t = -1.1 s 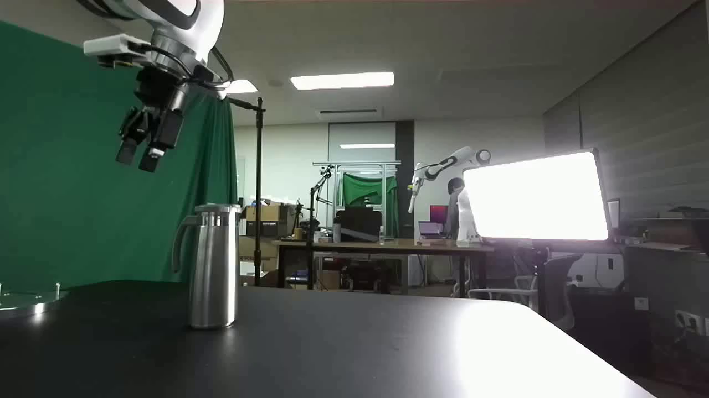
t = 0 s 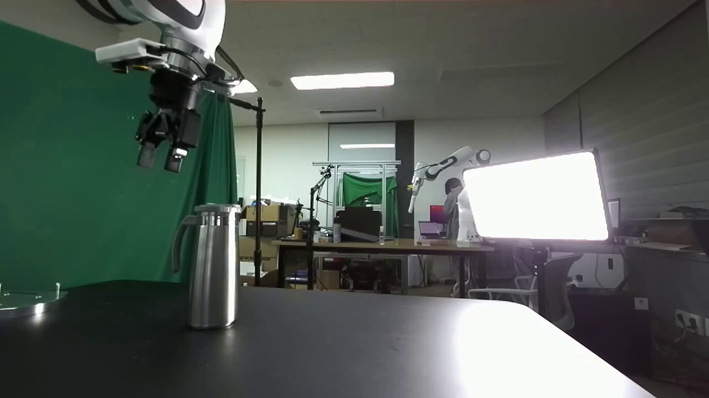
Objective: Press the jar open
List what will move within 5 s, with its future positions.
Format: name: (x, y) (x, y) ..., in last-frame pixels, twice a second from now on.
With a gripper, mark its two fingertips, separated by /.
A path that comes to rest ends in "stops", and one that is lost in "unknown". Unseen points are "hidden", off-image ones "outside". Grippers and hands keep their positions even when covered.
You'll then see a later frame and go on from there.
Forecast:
robot gripper: (144, 166)/(172, 171) (190, 178)/(212, 178) (214, 193)/(222, 193) (216, 197)/(221, 197) (217, 202)/(219, 203) (218, 204)/(221, 206) (216, 205)/(220, 206) (214, 206)/(218, 206) (212, 206)/(217, 206) (208, 206)/(213, 206) (202, 201)/(207, 201)

